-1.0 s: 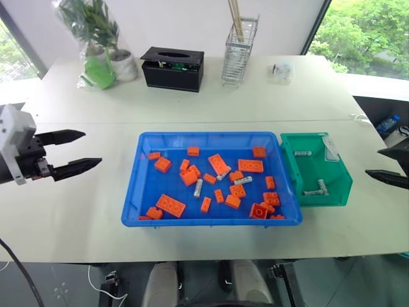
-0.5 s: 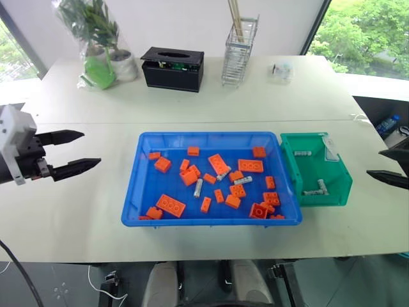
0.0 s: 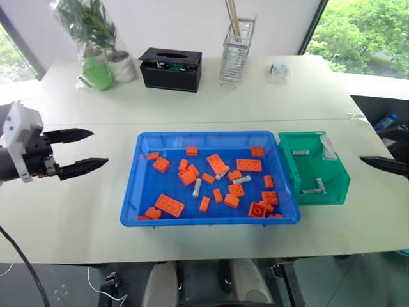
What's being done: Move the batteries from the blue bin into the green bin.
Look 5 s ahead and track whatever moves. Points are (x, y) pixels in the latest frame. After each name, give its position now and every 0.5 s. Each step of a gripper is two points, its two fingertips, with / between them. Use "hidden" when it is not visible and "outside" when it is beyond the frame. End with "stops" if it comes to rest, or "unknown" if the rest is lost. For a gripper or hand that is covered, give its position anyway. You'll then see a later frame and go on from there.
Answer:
grey battery: (198, 187) (198, 187) (198, 187) (198, 187) (202, 185) (290, 134) (297, 168) hidden hidden hidden (297, 168)
long orange brick: (218, 164) (218, 164) hidden hidden hidden (218, 164) (218, 164) (218, 164) (214, 162) (196, 165) (174, 171)
small orange brick: (206, 205) (206, 205) (207, 204) (207, 204) (218, 198) stops
left gripper: (94, 133)/(109, 159) (137, 162)/(135, 200) (143, 161)/(140, 200) (146, 157)/(144, 196) (149, 153)/(148, 190) (158, 156)/(157, 193) (164, 153)/(162, 189) (164, 152)/(162, 188) (161, 153)/(160, 189) (162, 151)/(161, 187) (164, 149)/(163, 184)
right gripper: (376, 134)/(359, 157) (243, 135)/(243, 166) (216, 159)/(213, 185) (203, 174)/(197, 197) (201, 176)/(199, 194) (291, 128)/(281, 142) (299, 122)/(283, 143) (221, 143)/(206, 161) (215, 153)/(210, 171) (221, 153)/(217, 172) (226, 150)/(223, 175)

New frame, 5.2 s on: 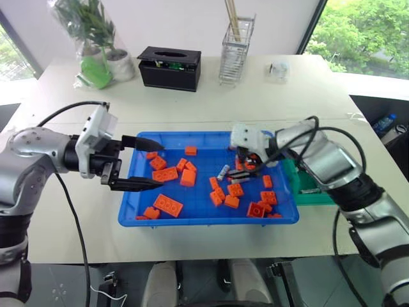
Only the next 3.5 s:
grey battery: (223, 173) (223, 173) (221, 160) (287, 154) (304, 154) (304, 154) (304, 155) hidden
grey battery: (241, 180) (245, 180) (248, 180) (248, 180) (248, 180) (249, 181) (249, 181) (250, 160)
long orange brick: (248, 165) hidden (256, 165) (254, 164) (254, 165) (256, 166) stops
square orange brick: (233, 175) (233, 175) (237, 173) (236, 172) (231, 171) (225, 170) (220, 169) (220, 169)
square orange brick: (236, 191) (236, 191) (236, 191) (236, 191) (233, 188) (229, 185) (226, 182) (226, 182)
left gripper: (164, 148)/(164, 184) (166, 146)/(165, 182) (168, 146)/(166, 182) (172, 149)/(170, 184) (172, 149)/(171, 184) (172, 148)/(171, 183) stops
right gripper: (228, 149)/(226, 177) (224, 157)/(224, 178) (224, 155)/(222, 165) (298, 150)/(290, 157) (295, 157)/(289, 164) (270, 166)/(265, 173) (244, 175)/(242, 183) (247, 157)/(245, 164)

